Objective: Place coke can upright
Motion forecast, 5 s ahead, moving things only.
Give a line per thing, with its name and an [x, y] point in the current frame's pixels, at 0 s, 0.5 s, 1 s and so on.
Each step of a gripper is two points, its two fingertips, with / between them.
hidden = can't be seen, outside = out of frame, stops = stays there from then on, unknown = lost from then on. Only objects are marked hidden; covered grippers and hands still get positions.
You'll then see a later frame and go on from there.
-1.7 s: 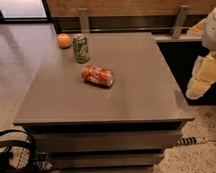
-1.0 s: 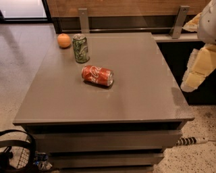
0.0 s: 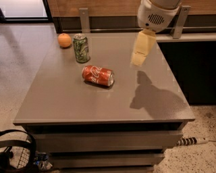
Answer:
robot gripper: [135, 68]/[142, 21] [121, 70]/[129, 26] [108, 73]/[116, 32] [99, 77]/[108, 37] [96, 81]/[105, 42] [91, 85]/[102, 48] [90, 88]/[103, 52] [92, 88]/[104, 55] [93, 86]/[103, 61] [95, 84]/[101, 66] [96, 84]/[101, 68]

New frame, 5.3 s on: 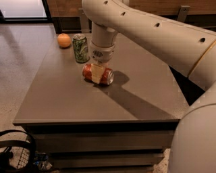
red coke can: [98, 74] [99, 70] [100, 61] [101, 58] [101, 55] [103, 57] [104, 59] [100, 61] [95, 63] [96, 64] [96, 66]
robot gripper: [96, 84]/[101, 68] [96, 79]/[101, 64] [98, 71]/[102, 56] [97, 67]/[100, 53] [96, 64]/[99, 51] [98, 66]/[100, 52] [99, 68]/[101, 53] [95, 70]/[97, 56] [90, 72]/[92, 58] [90, 72]/[93, 59] [90, 73]/[94, 60]

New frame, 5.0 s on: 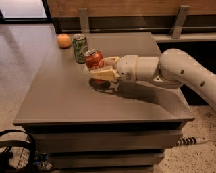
red coke can: [96, 66] [96, 66] [99, 67] [102, 68] [103, 70] [103, 71] [101, 71] [101, 71] [101, 71] [102, 64] [103, 54]
robot gripper: [90, 73]/[94, 60] [90, 74]/[94, 61] [92, 74]/[98, 62] [95, 75]/[101, 63] [96, 77]/[102, 64] [96, 78]/[102, 65] [94, 79]/[100, 66] [94, 79]/[100, 66] [94, 79]/[101, 66] [95, 72]/[102, 59] [95, 62]/[103, 49]

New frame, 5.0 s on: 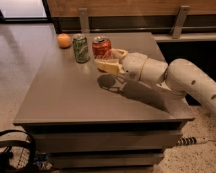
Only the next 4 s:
red coke can: [103, 54] [101, 60] [102, 65] [102, 68] [101, 70] stops
robot gripper: [95, 62]/[103, 49] [94, 68]/[102, 55] [94, 73]/[102, 60] [94, 75]/[103, 63] [94, 77]/[102, 64] [94, 77]/[102, 65] [93, 78]/[102, 65] [92, 80]/[105, 64] [88, 88]/[115, 62]

